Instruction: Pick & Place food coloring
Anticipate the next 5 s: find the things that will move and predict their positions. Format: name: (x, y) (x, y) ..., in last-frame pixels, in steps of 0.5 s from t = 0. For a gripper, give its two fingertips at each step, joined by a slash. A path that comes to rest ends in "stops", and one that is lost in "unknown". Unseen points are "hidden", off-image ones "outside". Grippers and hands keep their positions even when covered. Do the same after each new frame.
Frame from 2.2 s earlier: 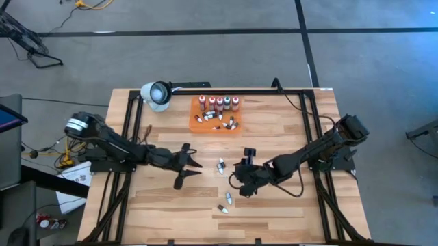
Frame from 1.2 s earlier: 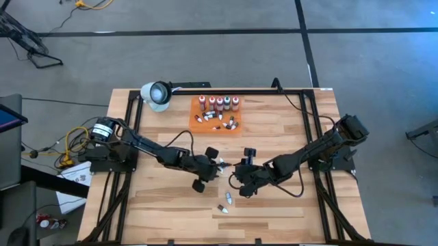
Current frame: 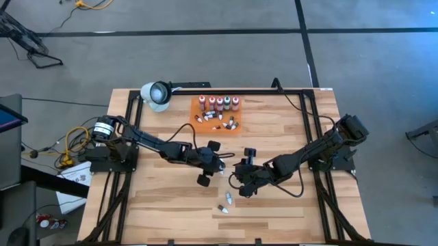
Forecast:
robot's left gripper: (224, 165)/(223, 170) (224, 162)/(221, 172) (222, 167)/(218, 176) (222, 169)/(219, 177) (224, 168)/(220, 176) (225, 161)/(223, 170) (224, 162)/(223, 170) (223, 162)/(222, 170) (223, 165)/(222, 168) (219, 157)/(219, 161) (220, 139)/(220, 143)

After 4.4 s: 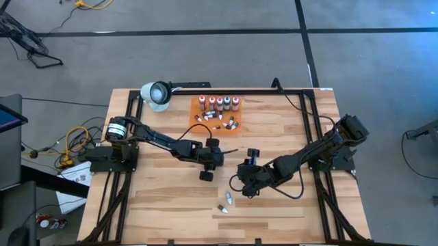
robot's left gripper: (220, 160)/(219, 164) (220, 146)/(220, 150) (213, 118)/(213, 121) (210, 113)/(211, 116) (209, 114)/(210, 121) (195, 138)/(195, 144) (184, 168)/(183, 173) (185, 178)/(184, 183) (186, 174)/(186, 178) stops
robot's right gripper: (237, 171)/(238, 166) (241, 170)/(242, 164) (240, 169)/(241, 164) (239, 168)/(240, 162) (237, 168)/(238, 162) (231, 170)/(232, 165) (213, 176)/(214, 170) (209, 172)/(212, 163) stops

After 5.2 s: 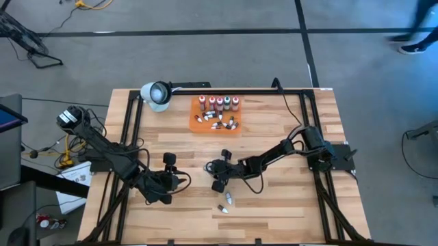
small teal food coloring bottle: (209, 167) (214, 160) (223, 136) hidden hidden hidden hidden (236, 115) stops
robot's left gripper: (187, 174)/(187, 179) (187, 172)/(186, 177) (190, 174)/(189, 179) (190, 174)/(189, 179) (190, 174)/(189, 179) (191, 178)/(191, 182) (208, 202)/(205, 206) (221, 210)/(218, 214) (225, 210)/(222, 214) (222, 208)/(220, 212) (222, 207)/(220, 210)
robot's right gripper: (209, 170)/(210, 167) (212, 164)/(213, 162) (225, 135)/(226, 132) (229, 122)/(230, 120) (229, 121)/(231, 117) (227, 131)/(230, 125) (238, 161)/(240, 154) (243, 177)/(246, 169) stops

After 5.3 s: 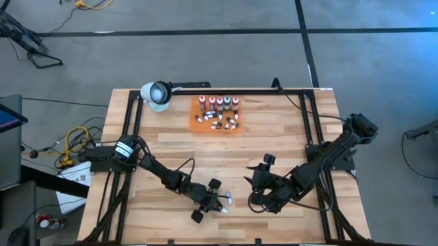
small dark food coloring bottle: (222, 209) (223, 198) (217, 153) (214, 126) (214, 120) (213, 121) (204, 123) (196, 124) stops
robot's left gripper: (222, 206)/(221, 210) (222, 196)/(221, 200) (216, 151)/(216, 155) (214, 124)/(215, 127) (213, 118)/(214, 122) (214, 118)/(216, 125) (219, 136)/(218, 143) (197, 173)/(194, 179) (191, 188)/(189, 194) stops
robot's right gripper: (245, 176)/(247, 168) (246, 175)/(248, 167) (245, 175)/(248, 167) (246, 175)/(248, 167) (245, 173)/(247, 166) (244, 173)/(246, 166) (239, 170)/(241, 163) (232, 178)/(234, 172) (228, 196)/(230, 189) (226, 202)/(229, 197) (226, 201)/(230, 194)

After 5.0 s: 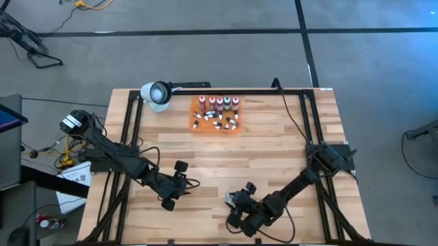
small light blue food coloring bottle: (229, 198) (229, 198) (230, 196) (230, 195) (228, 188) (224, 159) (220, 132) hidden hidden hidden (225, 122)
robot's left gripper: (193, 186)/(191, 193) (193, 186)/(191, 193) (193, 186)/(191, 193) (193, 186)/(191, 193) (193, 186)/(191, 193) (193, 186)/(191, 193) (193, 186)/(191, 193) (193, 187)/(191, 193) (193, 187)/(191, 193) (194, 187)/(192, 194) (205, 175)/(204, 182)
robot's right gripper: (226, 201)/(230, 194) (229, 200)/(233, 194) (231, 199)/(233, 195) (231, 198)/(232, 195) (229, 193)/(230, 190) (224, 156)/(225, 154) (228, 123)/(229, 121) (220, 118)/(222, 116) (220, 118)/(224, 114) (217, 129)/(222, 120) (221, 137)/(223, 126)

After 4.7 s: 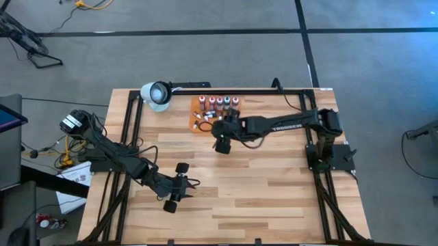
robot's left gripper: (195, 189)/(193, 196) (209, 163)/(209, 170) (199, 137)/(199, 144) (173, 135)/(173, 141) (166, 135)/(166, 141) (168, 137)/(168, 144) (168, 137)/(168, 143) (165, 135)/(166, 141) (166, 137)/(166, 144) (166, 139)/(167, 146) (168, 134)/(169, 139)
robot's right gripper: (218, 133)/(221, 124) (229, 139)/(232, 128) (248, 140)/(251, 129) (257, 140)/(261, 129) (259, 141)/(261, 131) (261, 142)/(263, 132) (274, 139)/(276, 129) (278, 137)/(281, 126) (275, 142)/(276, 132) (273, 145)/(274, 135) (273, 147)/(274, 136)

